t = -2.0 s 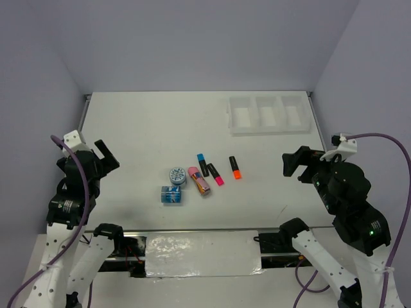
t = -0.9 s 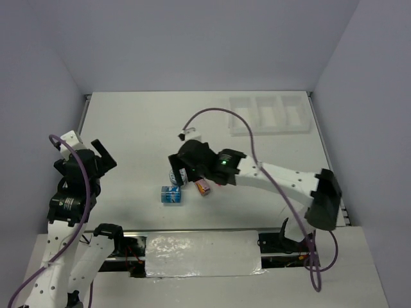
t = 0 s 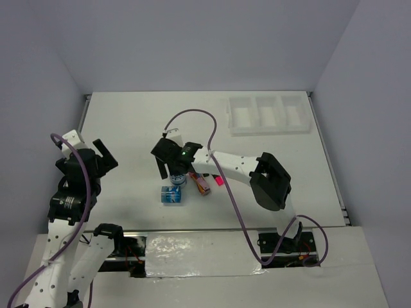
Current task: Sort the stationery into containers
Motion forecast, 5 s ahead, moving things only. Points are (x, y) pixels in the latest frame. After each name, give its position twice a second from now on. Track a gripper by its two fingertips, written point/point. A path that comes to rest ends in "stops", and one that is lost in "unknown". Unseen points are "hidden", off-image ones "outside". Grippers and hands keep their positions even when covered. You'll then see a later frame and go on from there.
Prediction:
blue jar with patterned lid: (178, 177) (178, 177) (178, 177) (191, 153) (233, 105) (246, 89) (243, 97) (241, 103) (240, 106) (239, 111) (239, 112)
robot's left gripper: (84, 166)/(108, 154) (85, 166)/(108, 154) (85, 166)/(108, 154) (85, 166)/(108, 154) (86, 166)/(109, 154) (89, 165)/(112, 154) (91, 164)/(114, 153) (92, 163)/(115, 153) stops
robot's right gripper: (168, 173)/(188, 166) (169, 175)/(186, 170) (171, 175)/(186, 170) (165, 148)/(181, 144) (231, 91)/(247, 94) (240, 83)/(255, 85) (236, 92)/(251, 94) (235, 99)/(249, 100) (235, 100)/(249, 101) (235, 103)/(249, 104) (233, 97)/(252, 98)

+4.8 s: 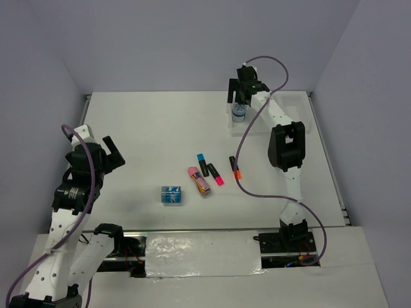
robot's left gripper: (94, 162)/(117, 152) (99, 163)/(122, 153) (152, 187)/(173, 182) (152, 201)/(174, 199) (158, 200)/(180, 198) (158, 199)/(180, 199) (158, 198)/(180, 198) (158, 195)/(180, 195) (160, 186)/(182, 194) (168, 187)/(184, 201) (166, 188)/(181, 202)
robot's right gripper: (233, 101)/(251, 102) (234, 98)/(255, 100) (224, 156)/(243, 153) (225, 162)/(245, 157) (223, 167)/(242, 162) (223, 168)/(242, 163) (223, 170)/(241, 164) (223, 171)/(241, 165) (222, 171)/(240, 165) (224, 169)/(242, 162) (226, 168)/(244, 160)

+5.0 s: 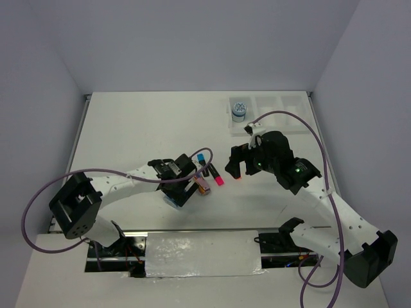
blue jar with patterned lid: (173, 198) (174, 198) (175, 198) (175, 198) (175, 197) (185, 174) (193, 151) (194, 134) (192, 132) stops
robot's left gripper: (165, 188)/(181, 202) (166, 192)/(181, 205) (172, 186)/(188, 199) (173, 187)/(186, 197) (173, 187)/(187, 195) (179, 157)/(197, 160) (188, 150)/(198, 143) (186, 131)/(189, 124) (186, 129)/(186, 123) stops
robot's right gripper: (226, 168)/(244, 160) (226, 168)/(244, 161) (226, 169)/(243, 161) (226, 168)/(244, 161) (226, 169)/(244, 161) (230, 166)/(248, 159) (225, 156)/(235, 152) (219, 147)/(224, 146) (203, 141)/(208, 142) (193, 138)/(196, 137) (192, 138)/(195, 137)

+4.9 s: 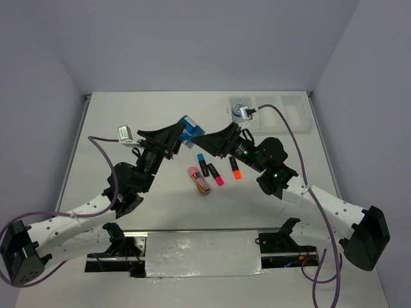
blue jar with patterned lid: (191, 132) (191, 136) (192, 140) (194, 139) (213, 130) (244, 105) (253, 107) (250, 115) (247, 120) stops
robot's left gripper: (185, 129)/(183, 122) (185, 134)/(182, 128) (188, 138)/(184, 131) (183, 134)/(183, 124) (154, 135)/(163, 118) (137, 150)/(161, 147) (140, 161)/(163, 167) (145, 163)/(167, 171) stops
robot's right gripper: (192, 138)/(195, 137) (192, 142)/(196, 141) (194, 145)/(199, 144) (194, 145)/(201, 141) (214, 133)/(226, 133) (237, 109)/(253, 109) (244, 106)/(259, 107) (242, 114)/(256, 114) (241, 119)/(255, 119) stops

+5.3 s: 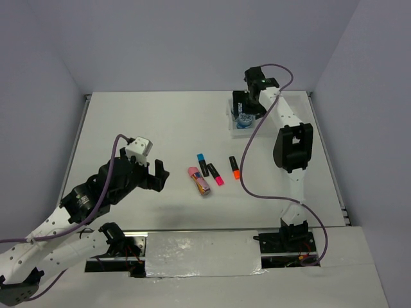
orange-capped highlighter: (235, 167) (235, 167) (235, 167) (235, 167) (236, 166) (247, 133) (271, 95) (265, 112) (265, 115) stops
robot's left gripper: (147, 164)/(168, 172) (142, 163)/(165, 168) (118, 165)/(143, 163) (116, 165)/(142, 162) (119, 165)/(144, 163) (120, 165)/(145, 163) (122, 164)/(147, 163) (126, 164)/(151, 164) (126, 164)/(150, 164) (114, 163)/(140, 160) (120, 163)/(145, 161)
robot's right gripper: (237, 118)/(255, 118) (237, 116)/(257, 117) (228, 149)/(244, 146) (230, 172)/(240, 170) (234, 170)/(239, 169) (240, 142)/(246, 141) (270, 97)/(276, 98) (263, 107)/(274, 108) (249, 109)/(262, 110) (206, 159)/(215, 156) (213, 175)/(222, 172)

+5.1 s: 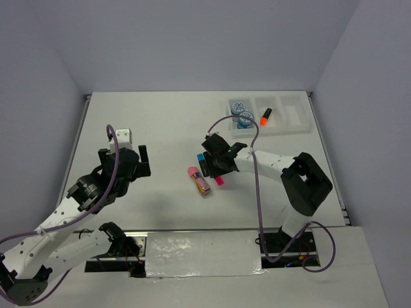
pink-capped highlighter: (215, 175) (215, 173) (238, 146) (272, 103) (268, 105) (261, 114) hidden (260, 116) stops
robot's right gripper: (212, 174)/(221, 172) (213, 176)/(219, 174) (229, 159)/(235, 158) (271, 105)/(277, 105) (267, 105)/(273, 106) (264, 104)/(274, 105) (216, 124)/(228, 122) (200, 153)/(207, 151) (199, 161)/(208, 159) (200, 166)/(207, 163) (218, 155)/(224, 154)

